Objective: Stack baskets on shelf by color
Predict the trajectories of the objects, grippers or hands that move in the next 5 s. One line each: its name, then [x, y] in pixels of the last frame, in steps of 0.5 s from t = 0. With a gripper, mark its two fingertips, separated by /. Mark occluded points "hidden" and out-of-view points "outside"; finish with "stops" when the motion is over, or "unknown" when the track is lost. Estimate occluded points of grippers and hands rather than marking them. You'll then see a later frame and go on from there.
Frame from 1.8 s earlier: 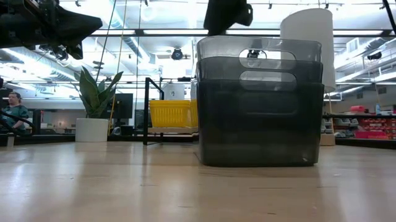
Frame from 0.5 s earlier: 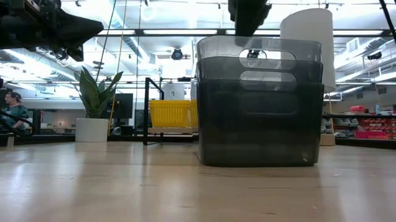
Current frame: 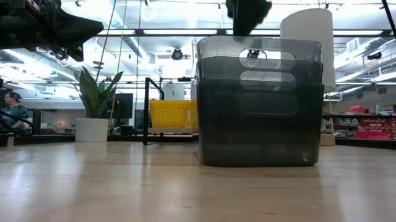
stack of translucent gray baskets: [260, 102] [259, 102] [255, 98] [240, 77] [225, 56] [211, 31] [216, 45] [219, 63] [220, 77] [221, 92] [222, 104]
robot's right gripper: [249, 20]/[245, 45] [280, 77]/[270, 83] [267, 100]/[261, 103] [271, 93]/[270, 94] [240, 23]/[239, 24] outside [228, 41]/[228, 42] [225, 55]/[225, 55] [221, 79]/[221, 79] [223, 96]/[223, 96] [226, 96]/[226, 97]

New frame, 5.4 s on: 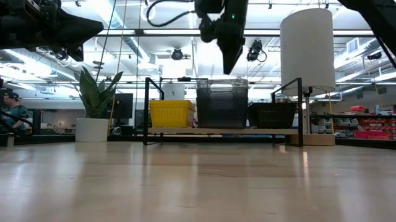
robot's right gripper: [225, 73]/[226, 74] [239, 37]/[241, 40] outside outside [282, 31]/[282, 31] [303, 37]/[303, 38] [306, 53]/[306, 54] [305, 59]/[305, 60] stops

